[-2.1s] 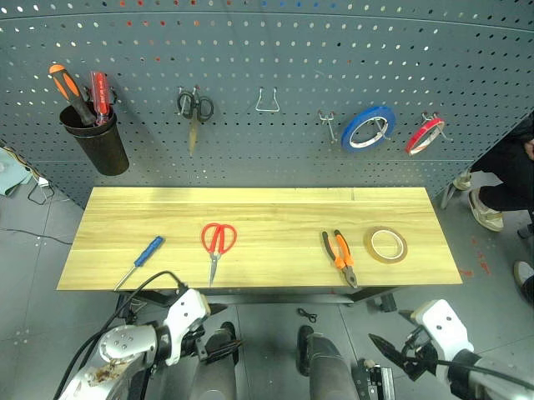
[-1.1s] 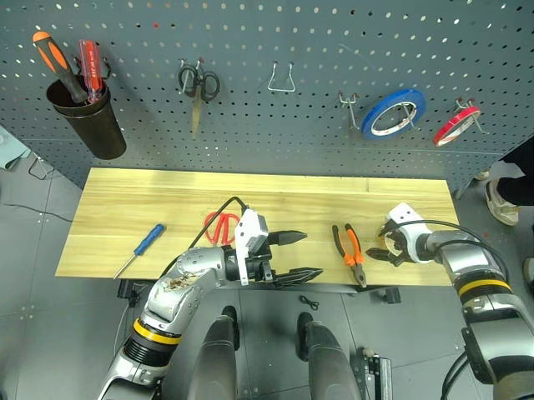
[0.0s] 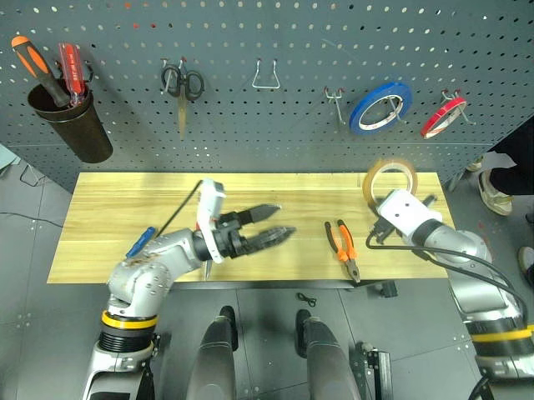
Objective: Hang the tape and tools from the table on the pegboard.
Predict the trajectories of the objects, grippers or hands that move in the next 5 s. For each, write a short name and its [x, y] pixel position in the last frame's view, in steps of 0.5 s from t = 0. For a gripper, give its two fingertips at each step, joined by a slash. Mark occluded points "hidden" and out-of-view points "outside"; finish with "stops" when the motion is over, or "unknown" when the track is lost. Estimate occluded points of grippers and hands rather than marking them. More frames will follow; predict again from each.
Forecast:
yellow tape roll: [390, 187] [355, 117] [355, 133] [346, 130] [350, 129] [353, 128] [352, 126] [366, 128] [362, 127] [363, 127] [357, 128]
orange and black pliers: [344, 249] [351, 254] [353, 256] [352, 254] [343, 243] [335, 232] [304, 173] [307, 24] [306, 27] [301, 50] [306, 57]
red-handled scissors: [212, 242] [221, 238] [223, 238] [223, 237] [222, 237] [221, 237] [220, 237] [228, 235] stops
blue-handled screwdriver: [132, 253] [141, 248] [144, 244] [143, 243] [142, 244] [141, 245] [140, 246] [148, 239] stops
left gripper: [296, 229]/[281, 207] [252, 145]/[242, 144] [252, 165]/[241, 160] [259, 262]/[246, 236] [257, 257]/[244, 232] [254, 252]/[241, 227] [244, 225]/[231, 207] [211, 98]/[202, 102] [227, 100]/[214, 105] [229, 121]/[213, 124] [224, 208]/[195, 201]
right gripper: [373, 206]/[382, 198] [332, 148]/[340, 139] [323, 208]/[350, 177] [339, 245]/[348, 227] [333, 241]/[343, 225] [327, 237]/[338, 224] [300, 193]/[317, 178] [283, 24]/[311, 30] [287, 36]/[312, 42] [284, 82]/[310, 78] [295, 161]/[327, 132]

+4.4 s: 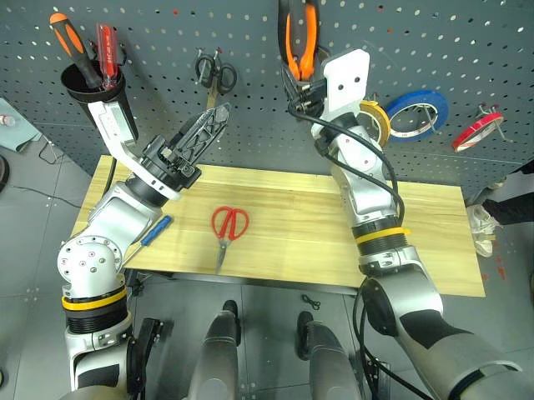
yellow tape roll: [365, 127] [358, 128] [354, 124] [359, 119] [356, 117] [355, 117] [350, 122] [348, 121] [353, 120] [353, 115] [360, 113]
orange and black pliers: [300, 48] [305, 56] [302, 53] [300, 44] [293, 41] [291, 41] [293, 46] [289, 49] [296, 47] [296, 40] [293, 37]
red-handled scissors: [228, 235] [228, 235] [225, 232] [224, 230] [221, 224] [227, 160] [203, 92] [195, 88] [199, 84] [201, 80] [194, 75]
left gripper: [230, 104]/[217, 108] [225, 190]/[199, 185] [225, 235]/[200, 230] [232, 243]/[213, 237] [220, 238]/[212, 234] [224, 182]/[216, 180] [204, 127]/[196, 123] [207, 177]/[178, 166] [187, 214]/[157, 197] [166, 229]/[151, 216] [168, 226]/[161, 219]
right gripper: [282, 66]/[307, 68] [292, 145]/[324, 121] [295, 224]/[311, 190] [294, 241]/[307, 206] [294, 237]/[308, 203] [283, 182]/[308, 138] [270, 137]/[299, 83] [266, 166]/[292, 120] [245, 201]/[266, 161] [231, 217]/[251, 179] [235, 211]/[256, 173]

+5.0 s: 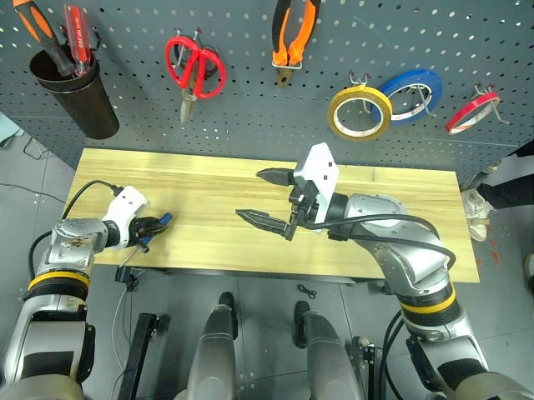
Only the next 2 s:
yellow tape roll: [360, 113] [355, 122] [353, 133] stops
orange and black pliers: [293, 37] [294, 46] [300, 61] [303, 62] [305, 65]
red-handled scissors: [194, 75] [197, 82] [215, 95] stops
blue-handled screwdriver: [149, 238] [164, 125] [67, 0] [100, 55] [124, 97]
left gripper: [168, 226]/[161, 219] [177, 111]/[167, 99] outside outside [174, 29]/[129, 12]
right gripper: [235, 211]/[256, 173] [246, 57]/[278, 20] [241, 0]/[284, 0] [266, 54]/[301, 33] [286, 137]/[317, 102]

